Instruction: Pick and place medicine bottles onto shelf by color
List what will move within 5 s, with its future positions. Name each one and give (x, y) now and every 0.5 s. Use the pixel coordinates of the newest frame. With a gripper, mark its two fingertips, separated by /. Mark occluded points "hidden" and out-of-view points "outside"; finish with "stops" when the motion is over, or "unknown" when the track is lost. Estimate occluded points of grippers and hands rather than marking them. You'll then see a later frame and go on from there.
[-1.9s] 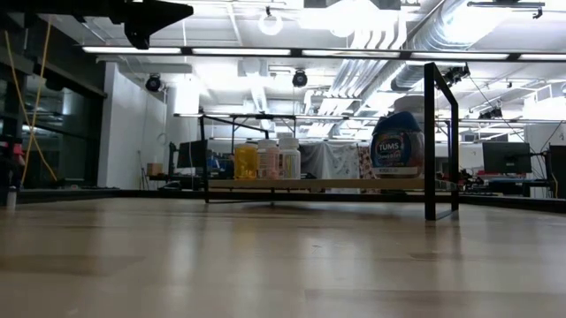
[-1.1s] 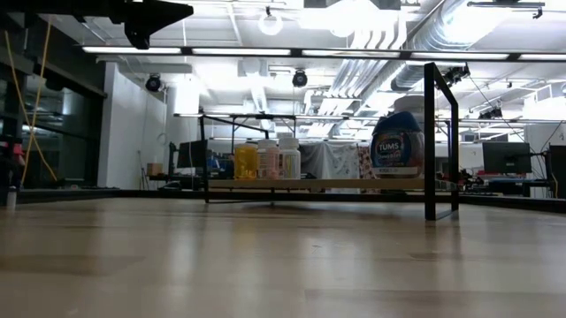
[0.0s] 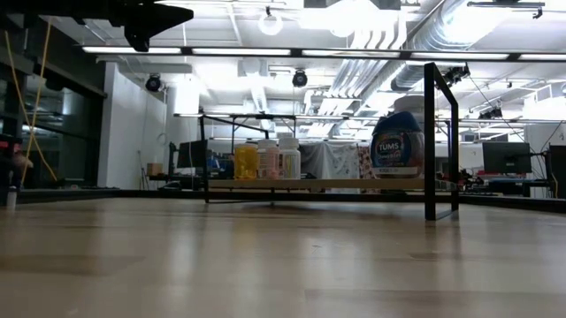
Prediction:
small orange pill bottle: hidden hidden hidden (310, 80) (339, 118) (359, 148) (361, 159) stops
robot's right gripper: outside outside outside (309, 55)/(314, 58) (338, 115)/(346, 117) (352, 141)/(359, 141) (355, 153)/(362, 153) (351, 153)/(364, 153) (339, 113)/(349, 114) outside/(388, 26) outside

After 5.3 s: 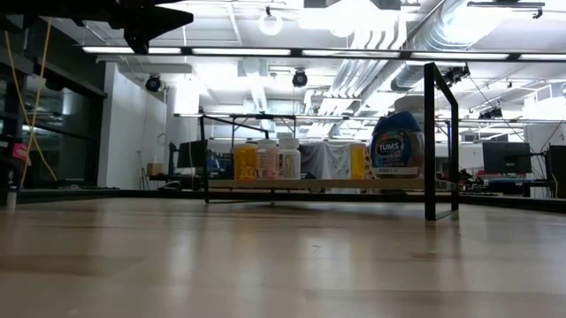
pale yellow translucent pill bottle: hidden hidden hidden hidden hidden hidden hidden (336, 120) (343, 135) (350, 150) (353, 158)
robot's right gripper: outside outside outside outside outside outside (325, 87)/(332, 89) (335, 125)/(341, 124) (354, 145)/(360, 143) (348, 150)/(354, 149) (344, 159)/(349, 158)

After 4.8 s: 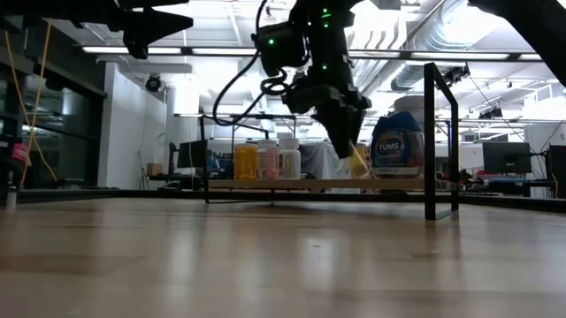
robot's left gripper: (195, 21)/(193, 1) (195, 21)/(193, 1) (195, 21)/(193, 1) (195, 20)/outside (195, 20)/outside (195, 21)/(193, 0) (195, 20)/(193, 0) (195, 21)/(193, 1) (195, 20)/outside (195, 20)/outside (195, 6)/outside
robot's right gripper: (344, 158)/(349, 157) (335, 145)/(341, 144) (327, 144)/(334, 145) (336, 148)/(343, 148) (336, 148)/(344, 149) (336, 152)/(344, 152) (333, 146)/(347, 146) (325, 67)/(337, 72) (329, 62)/(339, 66) (369, 67)/(374, 86) outside

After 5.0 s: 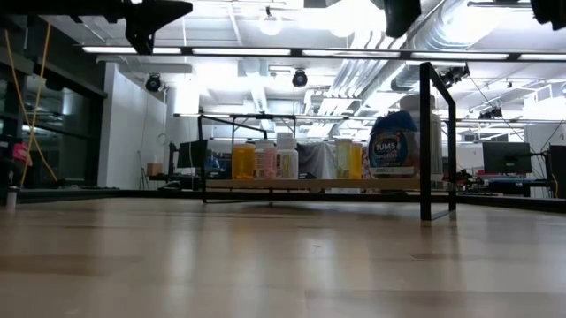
robot's left gripper: (195, 6)/outside (188, 14)/outside outside outside outside outside outside (48, 54)/outside (38, 25)/outside outside (38, 61)/outside

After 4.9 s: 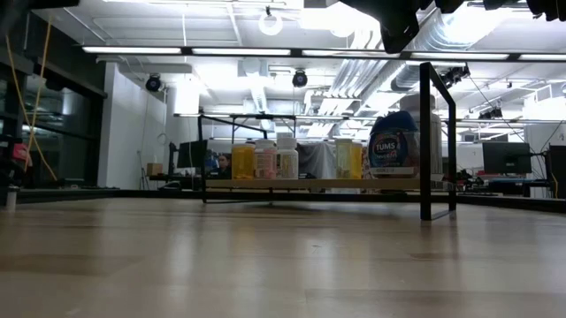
large yellow fish oil bottle: hidden (28, 133) (88, 141) (101, 143) (106, 144) (107, 141) (99, 143) (99, 143) (122, 129) (145, 115) (210, 89)
robot's left gripper: (17, 57)/outside (100, 74)/(32, 21) (154, 88)/(120, 61) (168, 45)/outside (153, 76)/(108, 30) (157, 80)/(115, 43) (161, 69)/(119, 31) (162, 94)/(122, 73) (156, 99)/(112, 73) (154, 96)/(128, 80) (220, 46)/(218, 36)

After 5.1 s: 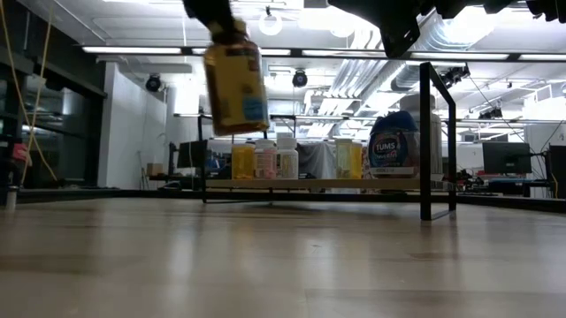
large yellow fish oil bottle: (236, 80) (278, 105) (303, 128) (304, 143) stops
robot's left gripper: (234, 46)/(236, 37) (291, 71)/(301, 67) (290, 106)/(302, 102) (295, 115)/(308, 111) (295, 111)/(311, 106) (268, 46)/(282, 39) outside (182, 5)/outside (156, 14)/(156, 13) (153, 21)/(153, 20) (153, 20)/(153, 20)
robot's right gripper: outside outside outside/(329, 3) outside/(329, 4) outside/(329, 4) outside/(329, 4) outside/(329, 2) outside (382, 9)/(382, 10) (423, 31)/(423, 31) (433, 55)/(433, 55)

